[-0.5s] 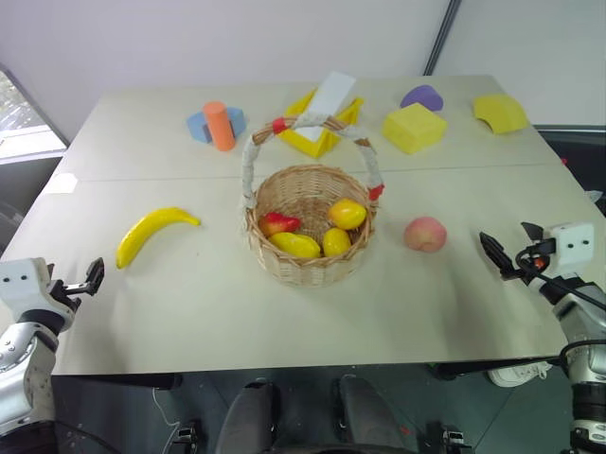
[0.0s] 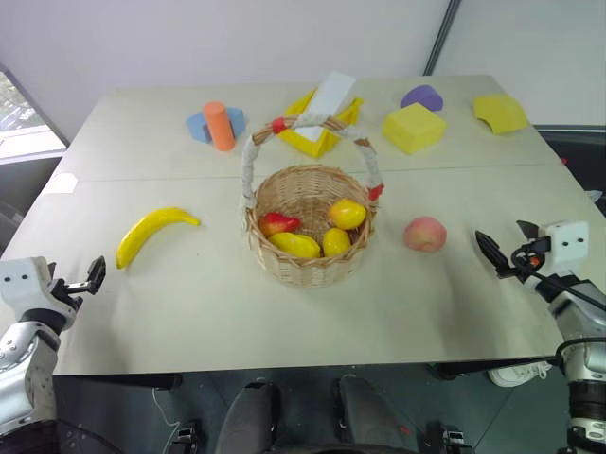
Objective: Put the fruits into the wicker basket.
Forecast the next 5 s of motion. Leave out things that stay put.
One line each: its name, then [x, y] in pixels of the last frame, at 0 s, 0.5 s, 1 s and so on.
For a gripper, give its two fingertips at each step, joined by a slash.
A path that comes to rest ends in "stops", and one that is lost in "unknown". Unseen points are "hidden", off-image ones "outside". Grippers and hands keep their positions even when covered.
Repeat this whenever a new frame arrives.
yellow banana: [153, 232] [154, 231] [156, 230] [173, 227] [252, 215] [331, 202] [325, 218] [320, 227] [317, 226] stops
pink peach: [425, 235] [425, 235] [425, 235] [425, 235] [425, 235] [425, 235] [426, 231] [422, 221] [394, 209] [391, 197] [404, 197]
left gripper: [102, 255]/[54, 262] [127, 248]/[84, 248] [152, 240]/[114, 234] [175, 232]/[153, 225] [246, 222]/[228, 211] [316, 211]/[303, 197] [328, 236]/[312, 207] [331, 255]/[315, 219] [306, 249]/[289, 215] [292, 248]/[274, 214] [292, 248]/[274, 214]
right gripper: [475, 231]/[516, 220] [424, 244]/[457, 217] [373, 257]/[398, 214] [342, 262]/[363, 209] [359, 250]/[384, 202] [377, 238]/[404, 195] [398, 234]/[430, 206] [410, 233]/[445, 216] [416, 233]/[452, 216] [404, 213]/[437, 200] [385, 195]/[418, 183]

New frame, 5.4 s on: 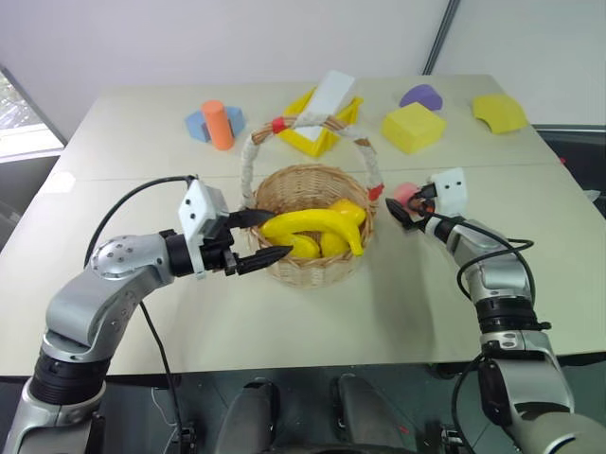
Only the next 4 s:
yellow banana: [315, 226] [317, 226] [315, 224] [312, 222] [312, 222] [371, 200] [431, 178] [477, 161] [479, 162]
pink peach: [408, 198] [438, 194] [389, 197] [340, 201] [299, 201] [368, 188] [436, 174] [490, 163] [492, 163]
wicker basket: [312, 212] [312, 212] [312, 212] [312, 212] [312, 212] [376, 193] [441, 174] [491, 161] [493, 162]
red pear: [278, 224] [278, 224] [281, 225] [284, 226] [286, 226] [348, 202] [410, 179] [459, 160] [461, 161]
yellow mango: [295, 246] [295, 246] [298, 246] [300, 247] [302, 247] [355, 219] [409, 191] [451, 171] [452, 173]
yellow lemon: [336, 243] [336, 243] [336, 243] [336, 243] [336, 243] hidden hidden [480, 195] [482, 196]
yellow-red round fruit: [347, 214] [347, 214] [346, 212] [346, 210] [346, 209] [405, 200] [464, 191] [509, 184] [510, 185]
left gripper: [294, 247]/[276, 214] [283, 246]/[265, 212] [279, 245]/[261, 212] [274, 243]/[256, 211] [271, 241]/[253, 210] [280, 239]/[262, 208] [288, 236]/[270, 205] [296, 235]/[278, 203] [256, 235]/[234, 214]
right gripper: [385, 198]/[416, 190] [419, 195]/[447, 184] [380, 207]/[408, 181] [341, 218]/[368, 179] [331, 219]/[360, 172] [409, 197]/[432, 167] [487, 176]/[505, 163] [542, 162]/[561, 162] [490, 196]/[526, 181]

